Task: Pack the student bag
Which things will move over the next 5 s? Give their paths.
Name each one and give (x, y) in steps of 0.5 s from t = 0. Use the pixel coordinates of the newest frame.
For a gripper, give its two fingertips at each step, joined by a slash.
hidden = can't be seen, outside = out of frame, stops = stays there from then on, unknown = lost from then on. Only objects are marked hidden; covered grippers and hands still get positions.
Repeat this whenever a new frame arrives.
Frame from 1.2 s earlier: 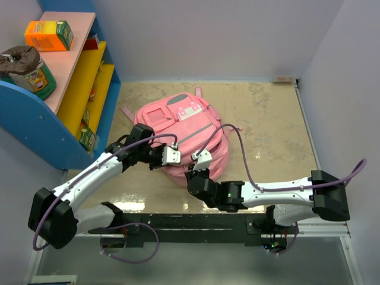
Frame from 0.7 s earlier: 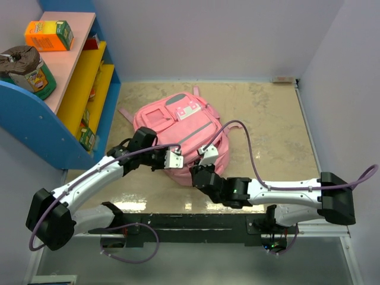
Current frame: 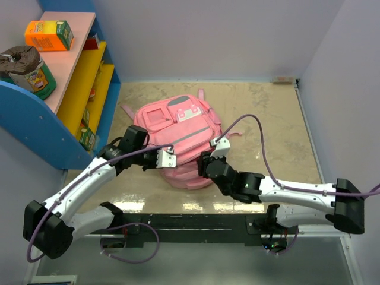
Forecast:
robot's left gripper: (165, 162)/(165, 162) (173, 163)/(173, 163) (174, 163)/(174, 163) (174, 163)/(174, 163) (173, 163)/(173, 163) (177, 160)/(177, 160) (176, 161)/(176, 161) (177, 159)/(177, 159) (177, 161)/(177, 161) (175, 163)/(175, 163) (151, 154)/(151, 154)
robot's right gripper: (197, 160)/(206, 158) (183, 173)/(196, 168) (185, 172)/(190, 170) (188, 169)/(189, 169) (197, 170)/(197, 170) (185, 168)/(198, 165) (187, 166)/(189, 165) (190, 164)/(190, 164) (195, 164)/(195, 164) (202, 164)/(202, 163) (209, 156)/(209, 156)

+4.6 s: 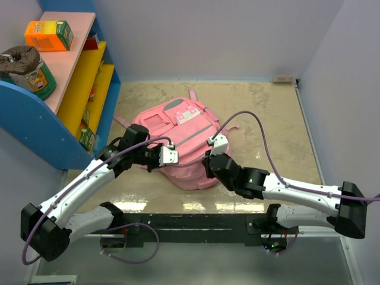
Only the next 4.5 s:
pink backpack: (181, 142) (180, 140) (180, 140) (179, 140) (179, 140) (178, 140) (174, 141) (173, 142) (175, 141) (181, 140)
robot's left gripper: (171, 163)/(171, 163) (144, 151)/(144, 151) (182, 162)/(181, 168) (190, 156)/(190, 162) (194, 158)/(194, 161) (185, 159)/(185, 159) (163, 161)/(163, 161) (155, 162)/(155, 162) (160, 154)/(159, 165) (166, 124)/(173, 145)
robot's right gripper: (204, 161)/(205, 161) (210, 155)/(210, 155) (204, 157)/(205, 157) (203, 158)/(204, 158) (204, 160)/(204, 159) (206, 156)/(206, 155) (208, 153)/(208, 153) (206, 149)/(206, 149) (211, 139)/(211, 139) (219, 131)/(239, 132)

